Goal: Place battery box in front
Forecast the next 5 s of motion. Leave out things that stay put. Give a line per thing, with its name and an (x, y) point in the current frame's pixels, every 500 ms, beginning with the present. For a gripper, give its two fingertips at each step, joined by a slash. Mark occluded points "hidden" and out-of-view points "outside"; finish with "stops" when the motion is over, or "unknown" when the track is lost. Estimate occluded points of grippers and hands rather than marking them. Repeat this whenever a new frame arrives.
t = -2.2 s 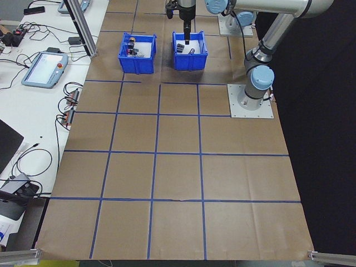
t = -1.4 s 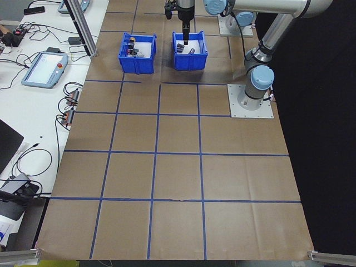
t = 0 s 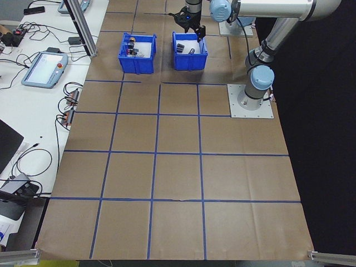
blue bin with dark batteries: (190, 51) (190, 51) (190, 51) (190, 51) (190, 51) (188, 52) (188, 51) (188, 50) (188, 49) (184, 51) (173, 58)
blue bin with colored push buttons: (137, 53) (137, 53) (137, 53) (137, 53) (137, 53) (137, 53) (136, 50) (133, 43) (130, 36) (129, 26) (130, 12)
robot's left gripper: (197, 42)/(186, 33) (207, 39)/(193, 36) (211, 41)/(197, 42) (209, 44)/(196, 45) (206, 50)/(200, 50) (201, 50)/(201, 50) (200, 48)/(200, 48) (200, 46)/(200, 46) (202, 46)/(202, 46) (201, 50)/(201, 50) (191, 61)/(191, 61)
robot's right gripper: outside (163, 1)/outside (154, 10)/(143, 5) (155, 21)/(142, 19) (156, 33)/(142, 33) (157, 45)/(143, 45) (156, 52)/(150, 52) (152, 50)/(151, 50) (148, 41)/(148, 41) (142, 20)/(142, 20) (143, 2)/(142, 2)

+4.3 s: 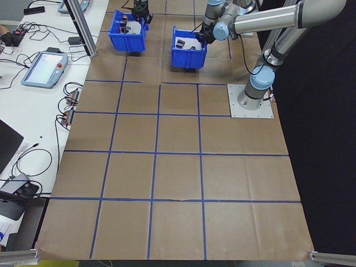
blue bin with dark batteries: (189, 48) (177, 56) (166, 62) (149, 57) (138, 53) (135, 51) stops
blue bin with colored push buttons: (128, 32) (130, 18) (132, 4) (143, 2) (150, 1) (154, 1) hidden hidden hidden hidden (186, 31)
robot's left gripper: (203, 47)/(203, 47) (195, 57)/(195, 57) (180, 62)/(180, 62) (163, 57)/(163, 57) (152, 51)/(151, 51) (155, 49)/(144, 48) (157, 48)/(144, 46) (161, 42)/(148, 38) (162, 44)/(154, 34) (160, 42)/(162, 30) (163, 46)/(166, 36)
robot's right gripper: (143, 28)/(143, 28) (142, 7)/(141, 7) outside outside outside outside outside outside (188, 4)/(187, 4) (194, 15)/(194, 15) (199, 24)/(199, 24)

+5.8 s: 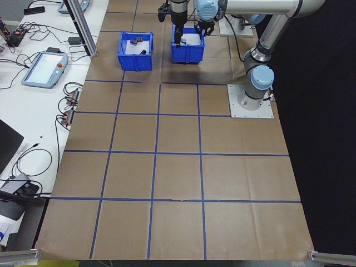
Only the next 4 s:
robot's right gripper: (205, 39)/(196, 38) (208, 39)/(196, 37) (206, 28)/(193, 26) (199, 10)/(186, 6) (187, 1)/outside outside outside stops

